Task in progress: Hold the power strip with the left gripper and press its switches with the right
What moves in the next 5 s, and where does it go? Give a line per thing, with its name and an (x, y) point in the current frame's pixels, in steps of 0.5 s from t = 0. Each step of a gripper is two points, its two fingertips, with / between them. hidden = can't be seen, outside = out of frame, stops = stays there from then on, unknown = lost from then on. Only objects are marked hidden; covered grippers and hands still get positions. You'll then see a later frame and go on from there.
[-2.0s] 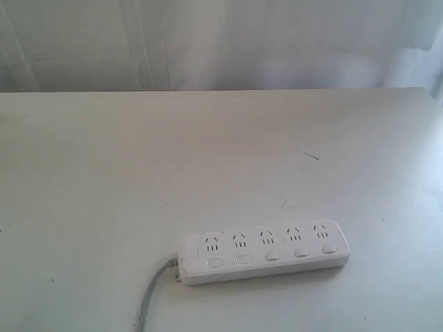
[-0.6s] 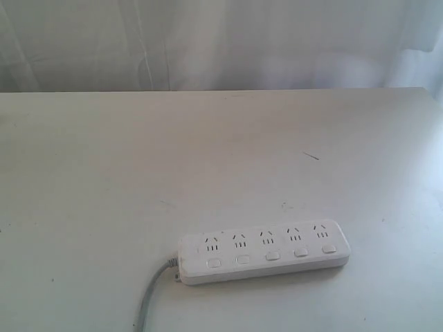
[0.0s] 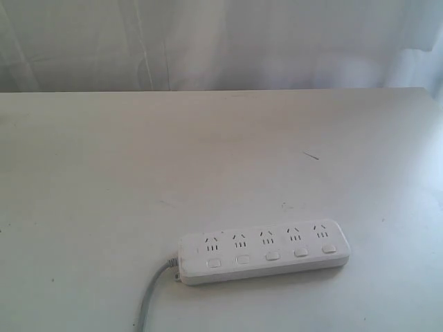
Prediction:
robot's left gripper: outside outside outside outside outside (69, 174)/(70, 178) (153, 230)/(154, 234) (233, 189)/(241, 250) (243, 174)/(258, 225) (232, 174)/(252, 252) (233, 175)/(256, 253)

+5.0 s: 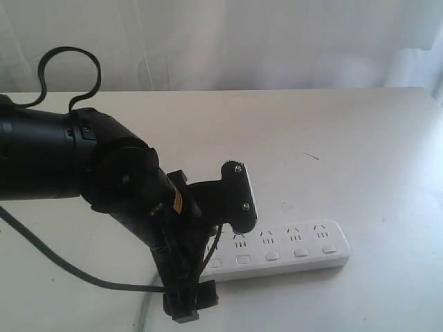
white power strip: (264, 252) (264, 252) (264, 252) (264, 253) (264, 254) (265, 255) (269, 257) (274, 258) (277, 263) (276, 267) (275, 268)
robot's left gripper: (233, 175)/(256, 253) (250, 173)/(268, 244) (237, 183)/(255, 248) (246, 183)/(259, 250) (236, 194)/(253, 259) (237, 196)/(254, 256) (241, 196)/(255, 248) (234, 201)/(235, 254) (250, 188)/(252, 241) (245, 197)/(249, 250) (243, 199)/(247, 252)

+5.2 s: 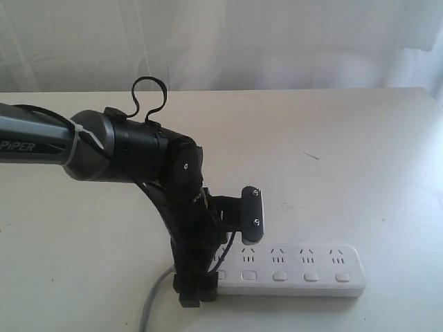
white power strip: (275, 269) (274, 270) (273, 271) (272, 273) (270, 275) (269, 276) (267, 277) (265, 278) (265, 278) (261, 275) (257, 270)
robot's left gripper: (243, 199)/(247, 252) (242, 200)/(246, 253) (242, 200)/(246, 253) (241, 202)/(244, 255) (239, 203)/(241, 256) (238, 203)/(240, 256) (236, 205)/(238, 258) (234, 206)/(236, 259) (234, 206)/(236, 259) (233, 206)/(236, 259) (226, 205)/(232, 257)
robot's right gripper: outside outside outside (357, 106)/(357, 106) (292, 225)/(292, 225) (257, 321)/(257, 321) (273, 271)/(273, 271) (267, 282)/(267, 282) (258, 290)/(258, 290) (261, 235)/(261, 235) (289, 252)/(289, 252)

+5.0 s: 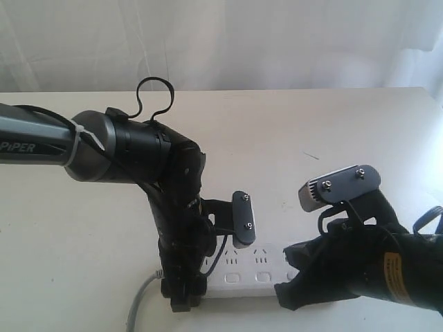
robot's right gripper: (289, 252)/(289, 252) (295, 273)/(295, 273) (290, 270)/(290, 270) (288, 273)/(288, 273) (293, 269)/(293, 269) (285, 270)/(285, 270) (287, 268)/(287, 268) (285, 274)/(285, 274) (292, 279)/(292, 279) (301, 239)/(301, 239) (325, 263)/(325, 263)

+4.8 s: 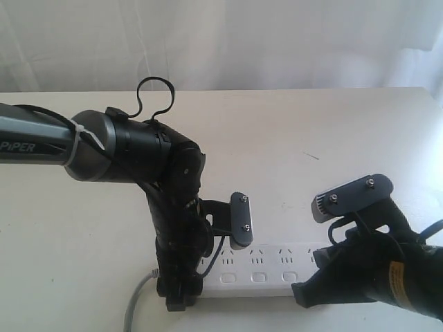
robot's left gripper: (223, 206)/(228, 258) (223, 206)/(228, 258) (223, 206)/(228, 258) (223, 206)/(228, 258) (223, 206)/(228, 258) (223, 206)/(228, 258) (223, 206)/(228, 258) (210, 184)/(213, 250) (195, 97)/(211, 145) (214, 80)/(216, 82) (218, 84)/(221, 87)
robot's right gripper: (316, 258)/(316, 258) (325, 263)/(326, 263) (325, 281)/(325, 281) (319, 271)/(319, 271) (318, 276)/(318, 276) (315, 271)/(315, 271) (354, 140)/(354, 140) (418, 109)/(418, 109) (431, 104)/(431, 104) outside outside

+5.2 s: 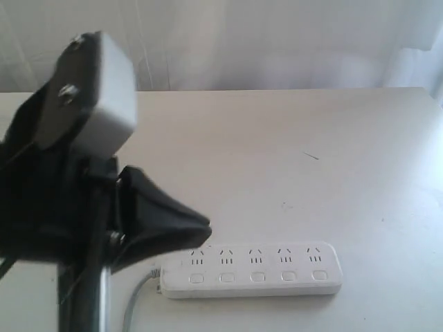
robot's left gripper: (179, 146)/(181, 150) (89, 213)/(91, 218) (94, 235)/(95, 241) (94, 234)/(95, 240) (92, 227)/(94, 233) (80, 187)/(82, 192) (91, 167)/(93, 171) outside outside outside outside

